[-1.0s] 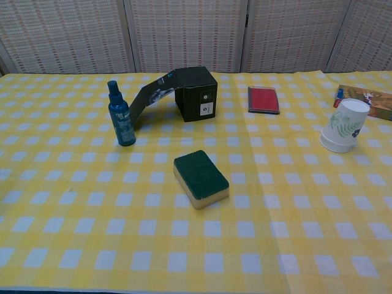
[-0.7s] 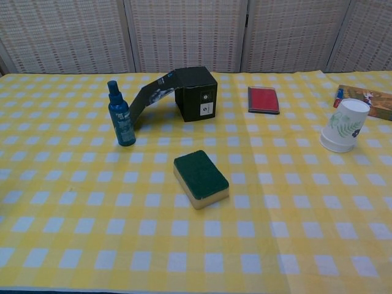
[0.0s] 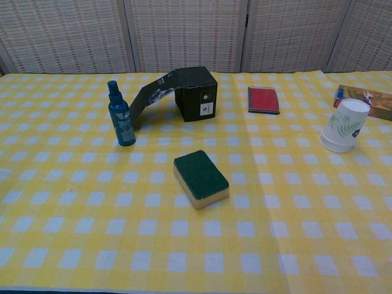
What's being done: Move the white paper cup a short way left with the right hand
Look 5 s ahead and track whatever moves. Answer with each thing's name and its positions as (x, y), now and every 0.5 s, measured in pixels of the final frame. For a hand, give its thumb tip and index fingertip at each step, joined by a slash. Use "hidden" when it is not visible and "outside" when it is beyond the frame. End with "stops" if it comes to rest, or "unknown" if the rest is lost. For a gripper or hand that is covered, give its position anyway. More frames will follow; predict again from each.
white paper cup with leaf print: (345, 123) (345, 123) (345, 123) (345, 123) (344, 122) (346, 110) (346, 78) (318, 99) (293, 128) (293, 132) (293, 132)
right robot hand: outside (383, 88)/(358, 56) (374, 109)/(350, 83) (363, 115)/(342, 94) (354, 112)/(341, 98) (355, 100)/(342, 88) (360, 66)/(346, 51) (328, 88)/(316, 75) (298, 119)/(287, 107) (302, 115)/(284, 78) (350, 77)/(320, 30)

